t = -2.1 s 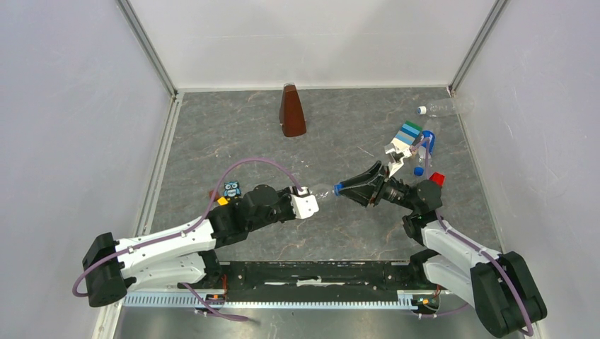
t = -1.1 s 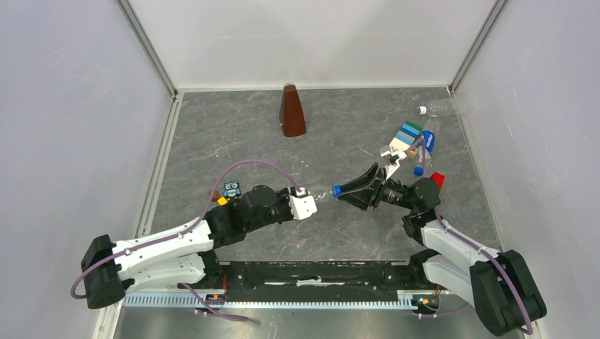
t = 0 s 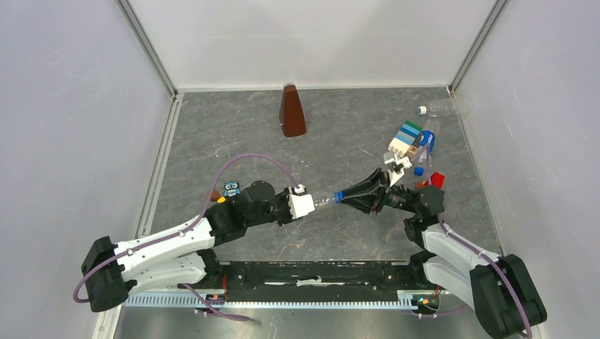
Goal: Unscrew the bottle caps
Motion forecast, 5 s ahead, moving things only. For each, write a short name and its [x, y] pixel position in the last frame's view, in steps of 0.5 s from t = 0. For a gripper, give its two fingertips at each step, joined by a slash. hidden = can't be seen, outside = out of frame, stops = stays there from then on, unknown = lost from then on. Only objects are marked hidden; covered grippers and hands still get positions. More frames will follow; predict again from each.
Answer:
robot's left gripper: [305, 199]/[307, 209] [308, 213]/[309, 222] [307, 209]/[308, 219] [304, 197]/[306, 207] [302, 194]/[305, 203] [302, 192]/[306, 202] [304, 192]/[308, 201] [304, 191]/[308, 200] [307, 196]/[310, 206] [312, 218]/[312, 226] [309, 211]/[309, 220]
robot's right gripper: [340, 199]/[340, 193] [344, 211]/[343, 204] [342, 206]/[342, 197] [340, 206]/[342, 191] [339, 191]/[343, 180] [338, 187]/[340, 180] [338, 187]/[339, 183] [338, 187]/[339, 186] [340, 194]/[341, 189] [345, 213]/[345, 206] [342, 204]/[342, 198]

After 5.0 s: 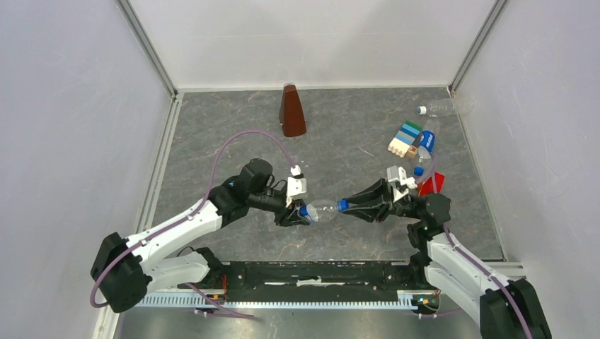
clear water bottle with blue label: [319, 210] [316, 200] [310, 191] [311, 188] [310, 190] [313, 192] [313, 192] [313, 193] [315, 199] [319, 208] [317, 207]
blue bottle cap: [343, 204] [339, 194] [331, 184] [332, 181] [331, 183] [335, 185] [335, 185] [335, 188] [339, 195] [343, 203] [341, 201]
robot's left gripper: [309, 213]/[310, 222] [307, 202]/[309, 211] [298, 193]/[302, 203] [296, 187]/[300, 196] [295, 188]/[299, 197] [297, 187]/[301, 195] [298, 187]/[301, 196] [298, 186]/[301, 195] [302, 197]/[305, 207] [308, 213]/[309, 223] [306, 211]/[307, 220]
robot's right gripper: [343, 206]/[343, 200] [342, 204]/[339, 190] [339, 182]/[346, 172] [339, 183]/[346, 175] [341, 181]/[346, 174] [338, 185]/[341, 179] [335, 187]/[337, 183] [335, 186]/[336, 183] [339, 199]/[340, 192] [344, 208]/[344, 201] [342, 203]/[343, 196]

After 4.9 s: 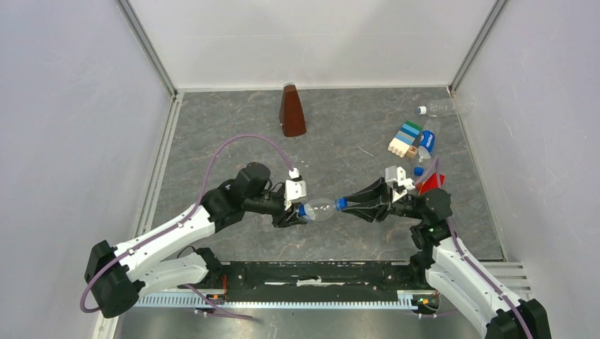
clear water bottle with blue label: [317, 209] [316, 204] [308, 193] [287, 176] [268, 165] [261, 159] [259, 155] [264, 154] [281, 169] [291, 179] [294, 178]
blue bottle cap: [341, 203] [342, 195] [344, 185] [336, 177] [319, 176] hidden hidden [292, 169] stops
robot's left gripper: [307, 212]/[307, 222] [307, 206]/[309, 216] [303, 198]/[305, 208] [277, 179]/[284, 187] [263, 169]/[272, 176] [261, 164]/[270, 169] [260, 155]/[269, 159] [263, 161]/[272, 165] [276, 177]/[284, 183] [288, 184]/[294, 191] [286, 178]/[301, 194]
robot's right gripper: [342, 205]/[343, 198] [342, 197]/[342, 191] [343, 188]/[345, 182] [341, 182]/[345, 179] [304, 164]/[309, 162] [290, 169]/[295, 167] [288, 170]/[298, 166] [300, 176]/[313, 170] [308, 165]/[322, 155] [302, 167]/[311, 158] [304, 166]/[308, 162]

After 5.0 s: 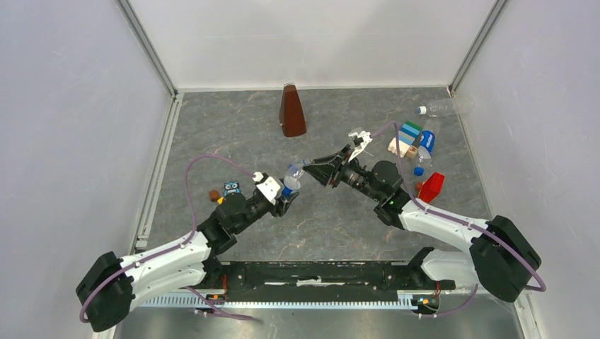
clear water bottle with blue label: [292, 179] [309, 175] [313, 158] [310, 149] [309, 148] [305, 142] [302, 139] [301, 138] stops
robot's left gripper: [287, 179]/[299, 192] [274, 160]/[297, 176] [264, 157]/[290, 167] [263, 159]/[288, 168] [261, 160]/[287, 169] [259, 159]/[285, 168] [255, 159]/[282, 167] stops
robot's right gripper: [304, 166]/[308, 162] [318, 158]/[324, 155] [319, 135]/[327, 132] [310, 127]/[318, 123] [308, 128]/[316, 124] [303, 121]/[310, 117] [297, 120]/[304, 116] [294, 123]/[306, 116] [291, 126]/[310, 115] [313, 144]/[333, 131] [380, 134]/[405, 135]

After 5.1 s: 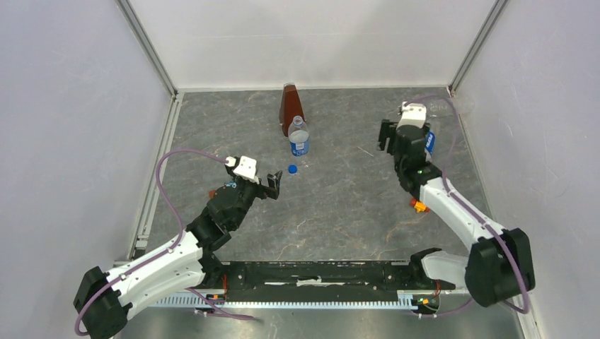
Pepsi bottle with blue cap: [426, 146] [426, 146] [426, 146] [407, 151] [389, 155] [370, 160] [352, 177] [332, 208] [323, 219] [322, 219] [321, 214]
robot's left gripper: [254, 161]/[281, 170] [255, 163]/[281, 172] [255, 163]/[281, 172] [256, 163]/[282, 173] [260, 164]/[285, 175] [294, 172]/[310, 195] [303, 176]/[315, 201] [302, 176]/[313, 202] [310, 200]/[314, 225] [306, 209]/[309, 225] [304, 204]/[308, 220]
robot's right gripper: [385, 133]/[410, 135] [418, 136]/[437, 144] [421, 141]/[434, 147] [424, 146]/[431, 149] [422, 130]/[429, 132] [371, 164]/[376, 161] [356, 184]/[358, 178] [333, 213]/[333, 206] [322, 223]/[322, 216] [321, 222]/[321, 215] [319, 218]/[320, 210]

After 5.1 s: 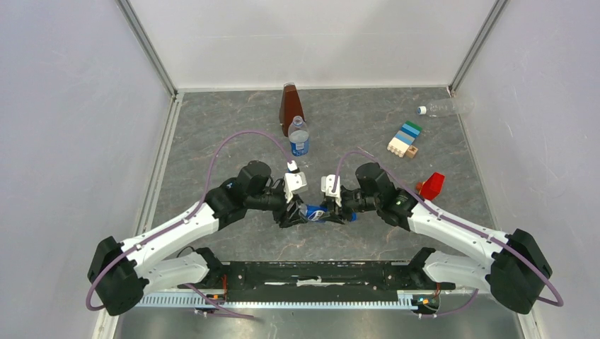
Pepsi bottle with blue cap: [321, 214] [312, 196] [307, 185] [306, 182] [308, 180] [310, 180] [315, 184] [321, 189] [319, 187] [316, 187] [314, 186]
robot's left gripper: [303, 203]/[307, 219] [296, 190]/[303, 206] [289, 179]/[299, 196] [290, 178]/[300, 194] [291, 177]/[301, 194] [295, 180]/[304, 197] [294, 181]/[306, 203] [302, 181]/[313, 203] [313, 186]/[324, 207] [312, 184]/[322, 198] [313, 186]/[318, 194]
robot's right gripper: [319, 217]/[319, 208] [318, 201]/[328, 178] [341, 157]/[361, 150] [339, 161]/[347, 158] [342, 158]/[345, 155] [343, 159]/[345, 156] [339, 160]/[342, 156] [335, 167]/[341, 162] [331, 166]/[337, 162] [325, 172]/[330, 167] [324, 172]/[329, 168]

